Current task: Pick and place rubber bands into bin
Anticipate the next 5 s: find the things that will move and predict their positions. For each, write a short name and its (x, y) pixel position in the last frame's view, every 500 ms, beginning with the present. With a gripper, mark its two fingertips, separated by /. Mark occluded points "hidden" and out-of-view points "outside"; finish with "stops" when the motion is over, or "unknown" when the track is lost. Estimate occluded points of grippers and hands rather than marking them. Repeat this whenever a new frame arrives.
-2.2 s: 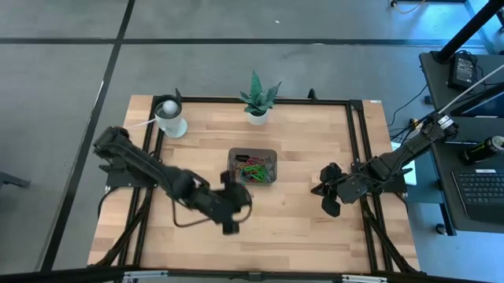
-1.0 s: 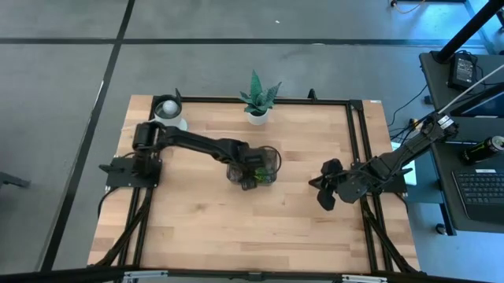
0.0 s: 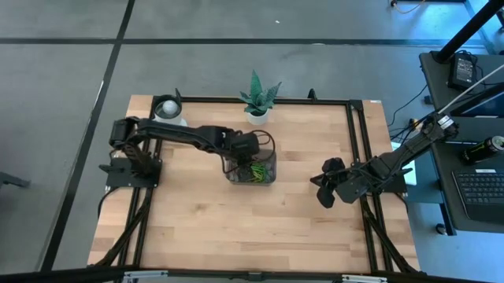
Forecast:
robot's left gripper: (251, 158)/(252, 164) (250, 157)/(250, 161) (228, 152)/(228, 152) (212, 156)/(212, 156) (207, 155)/(207, 155) (205, 154)/(205, 154) (208, 157)/(208, 157) (206, 156)/(206, 156) (203, 153)/(203, 153) stops
robot's right gripper: (311, 181)/(311, 181) (321, 174)/(321, 174) (318, 166)/(318, 166) (324, 174)/(331, 171) (326, 189)/(334, 185) (326, 188)/(326, 188) (321, 188)/(321, 188) (313, 182)/(313, 182) (283, 150)/(283, 150) (248, 160)/(248, 160) (253, 171)/(253, 171)

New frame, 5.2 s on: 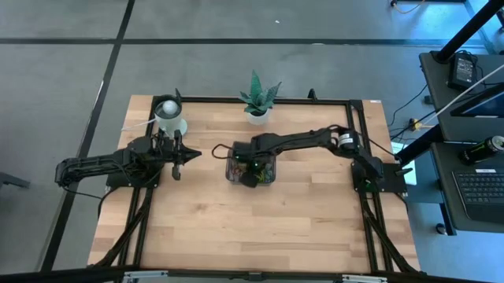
robot's right gripper: (253, 172)/(253, 172) (251, 165)/(252, 161) (260, 158)/(261, 157) (289, 164)/(289, 163) (308, 171)/(308, 171) (320, 159)/(320, 159) (319, 162)/(319, 162) stops

